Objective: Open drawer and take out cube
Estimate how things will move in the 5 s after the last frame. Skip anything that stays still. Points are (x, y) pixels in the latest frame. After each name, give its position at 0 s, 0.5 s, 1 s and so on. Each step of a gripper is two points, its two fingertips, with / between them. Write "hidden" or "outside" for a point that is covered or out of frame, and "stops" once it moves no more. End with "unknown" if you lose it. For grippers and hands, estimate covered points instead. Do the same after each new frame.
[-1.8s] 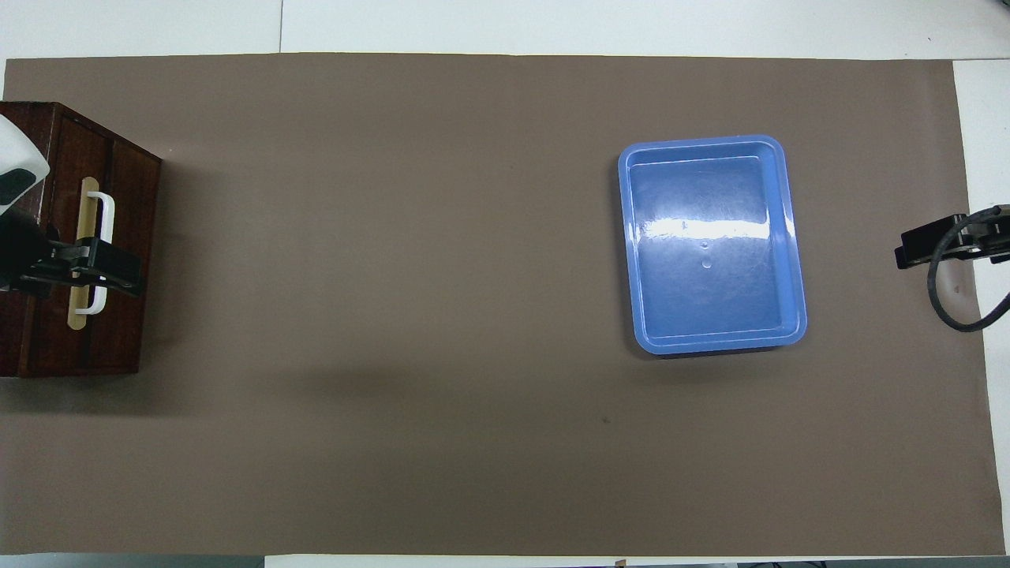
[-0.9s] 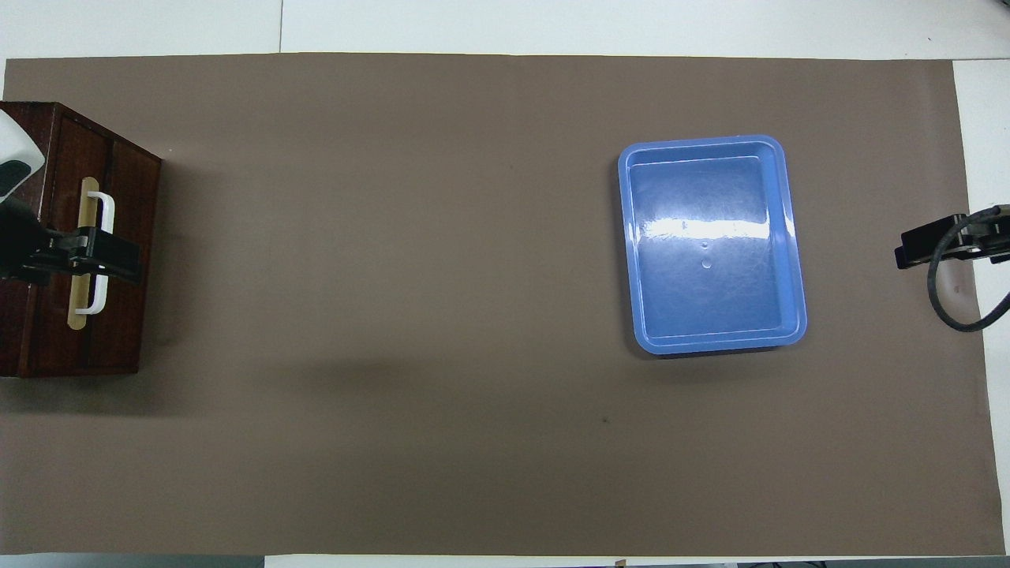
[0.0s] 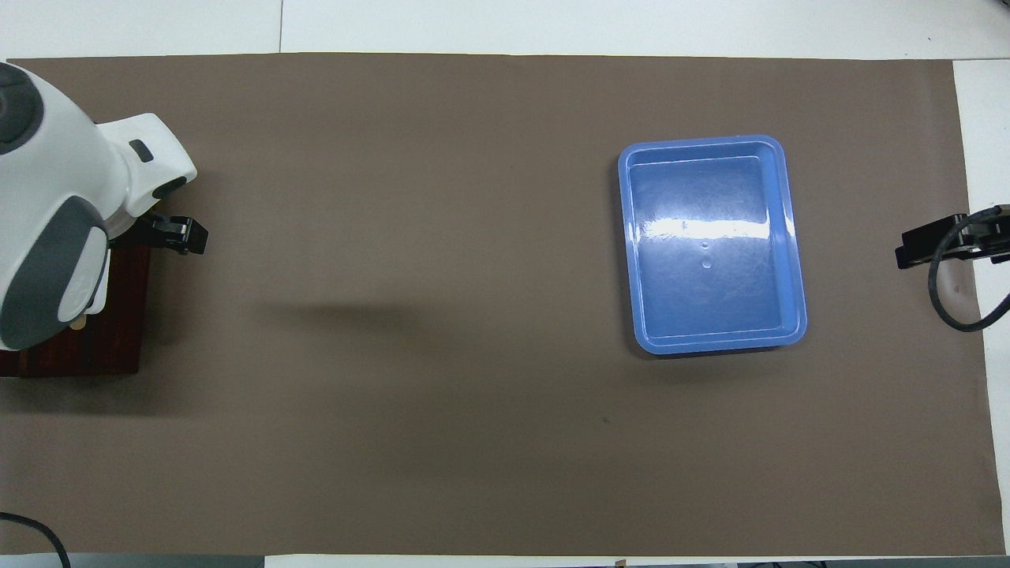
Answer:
wooden drawer with white handle: (60, 248) (60, 248) (60, 248) (60, 248) (83, 246) (109, 248) (123, 249) stops
yellow cube: hidden hidden hidden hidden (63, 241) (92, 243) (110, 245) hidden (110, 245) (113, 247) (117, 249)
robot's left gripper: (189, 239)/(109, 221) (173, 240)/(100, 220) (172, 246)/(102, 229) (174, 252)/(104, 234) (238, 241)/(171, 232) (279, 247)/(214, 241) (290, 248)/(225, 244) (271, 212)/(198, 215) (144, 185)/(64, 204) (148, 220)/(78, 241) (154, 236)/(85, 256)
robot's right gripper: (993, 252)/(905, 258) (991, 254)/(903, 260) (987, 259)/(899, 265) (984, 266)/(897, 267) (933, 307)/(854, 282) (798, 343)/(743, 291) (682, 326)/(655, 262) (613, 299)/(611, 233) (575, 302)/(577, 235) (566, 308)/(566, 241) (566, 335)/(555, 270)

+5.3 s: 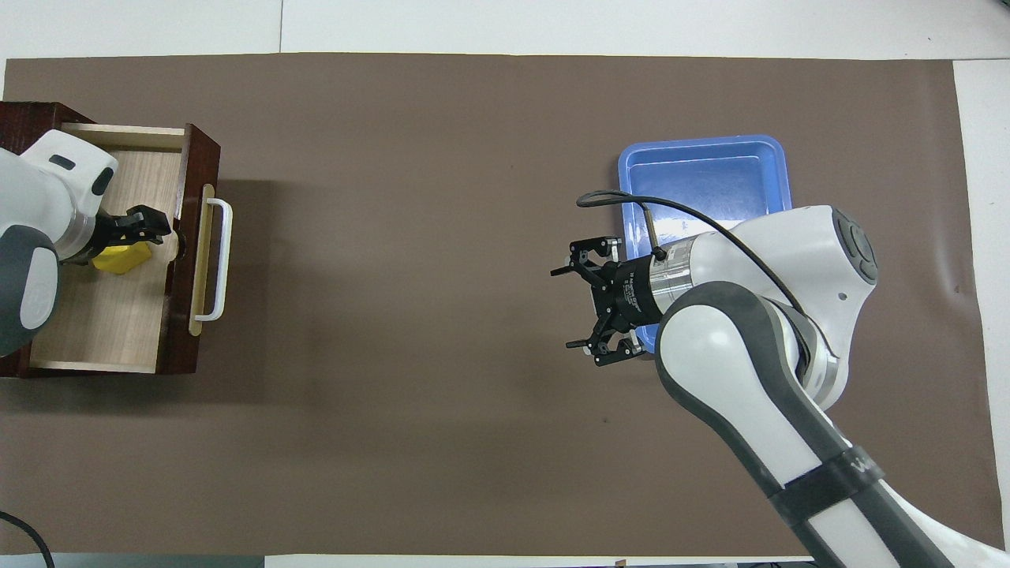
yellow cube: (120, 249) (131, 240) (131, 236) (132, 227) (208, 210) (379, 241) (474, 285) (490, 299) (489, 298) (487, 291) (486, 286)
robot's left gripper: (156, 236)/(94, 255) (154, 220)/(95, 245) (142, 214)/(96, 235) (107, 194)/(69, 217) (205, 180)/(186, 221) (353, 223)/(354, 264) (466, 271)/(469, 310) (472, 281)/(474, 319) (471, 280)/(474, 318) (467, 273)/(470, 311) (468, 268)/(471, 311)
robot's right gripper: (583, 345)/(564, 282) (579, 320)/(564, 256) (558, 304)/(547, 240) (560, 298)/(550, 233) (553, 291)/(546, 225) (531, 306)/(522, 241) (506, 317)/(495, 255) (502, 318)/(491, 256) (500, 318)/(489, 259) (493, 310)/(486, 274) (493, 306)/(486, 269)

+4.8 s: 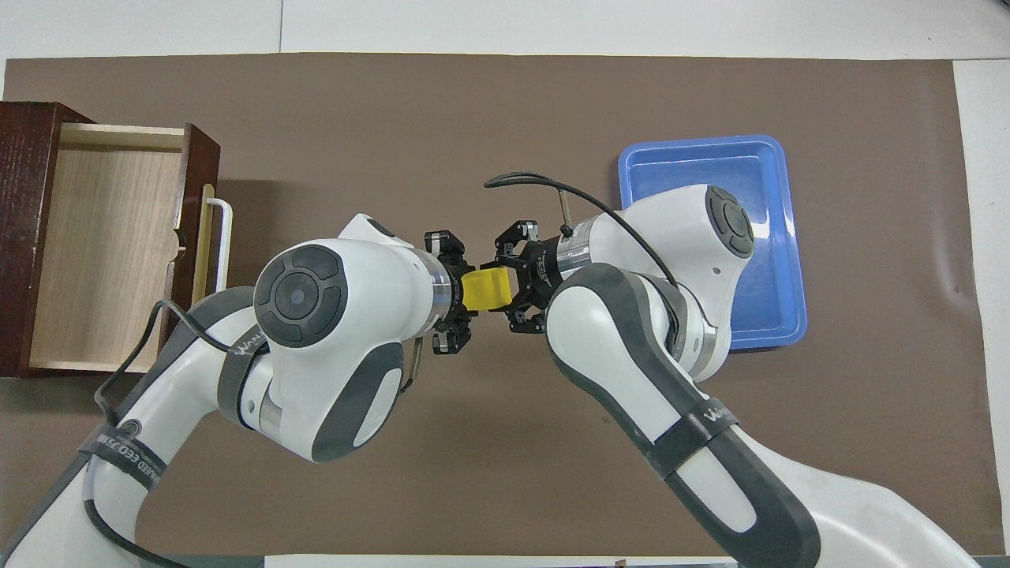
wooden drawer with white handle: (123, 249) (123, 249) (123, 249) (103, 248) (65, 248) stops
yellow cube: (486, 289) (489, 277) (561, 240) (677, 240) (707, 258) (710, 270) stops
robot's left gripper: (467, 270)/(471, 308) (437, 252)/(442, 317) (278, 208)/(280, 272) (181, 190)/(182, 254) (86, 194)/(84, 258) (116, 188)/(100, 254) (134, 235)/(69, 287) (158, 270)/(76, 286) (148, 295)/(65, 297) (139, 286)/(56, 286) (148, 290)/(69, 289)
robot's right gripper: (493, 308)/(486, 271) (494, 293)/(487, 256) (582, 256)/(578, 219) (686, 255)/(681, 220) (700, 277)/(692, 245) (706, 288)/(697, 258) (722, 297)/(705, 247) (722, 293)/(704, 241) (769, 274)/(744, 214) (865, 252)/(808, 209) (990, 257)/(904, 253)

